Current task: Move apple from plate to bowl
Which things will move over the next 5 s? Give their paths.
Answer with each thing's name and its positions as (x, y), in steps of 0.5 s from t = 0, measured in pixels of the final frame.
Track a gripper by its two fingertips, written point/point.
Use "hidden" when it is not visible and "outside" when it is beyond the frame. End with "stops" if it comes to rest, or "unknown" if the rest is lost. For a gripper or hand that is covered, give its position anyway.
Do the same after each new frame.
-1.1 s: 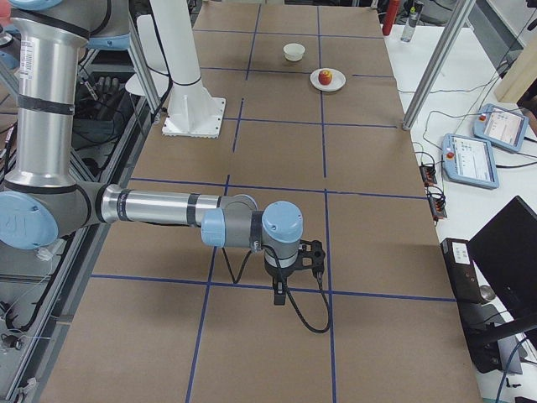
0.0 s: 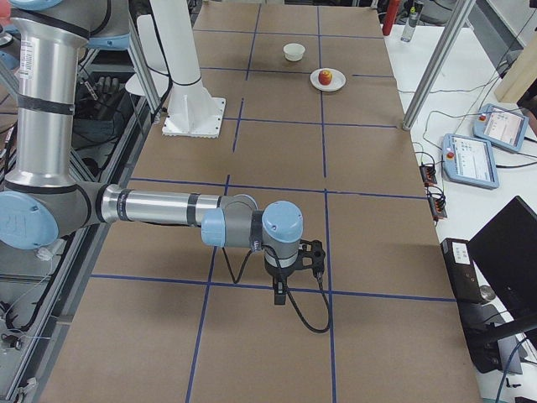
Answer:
red-yellow apple: (325, 77) (325, 77) (325, 77) (325, 77) (325, 77) (325, 77) (325, 77) (326, 65) (328, 49) (319, 42) (308, 36)
right gripper: outside outside outside outside (330, 73)/(329, 65) (328, 76)/(327, 69) (326, 81)/(325, 74) (327, 70)/(326, 64) (328, 54)/(327, 48) (319, 47)/(318, 41) (307, 41)/(307, 35)

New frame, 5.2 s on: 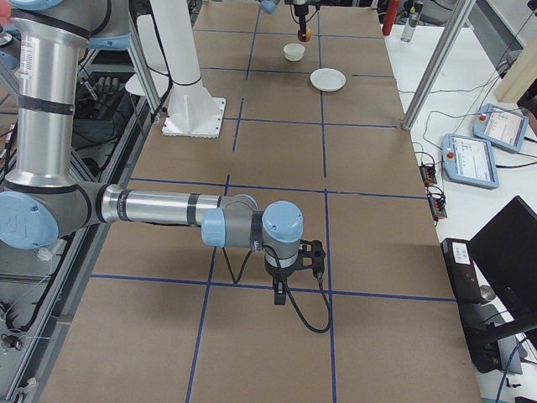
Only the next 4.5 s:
red-yellow apple: (305, 34) (300, 40) (296, 45) (295, 48) stops
right gripper: (304, 39)/(304, 34) (299, 45)/(299, 39) (295, 50)/(295, 44) (295, 51)/(294, 44) (295, 50)/(294, 44) outside outside outside outside outside

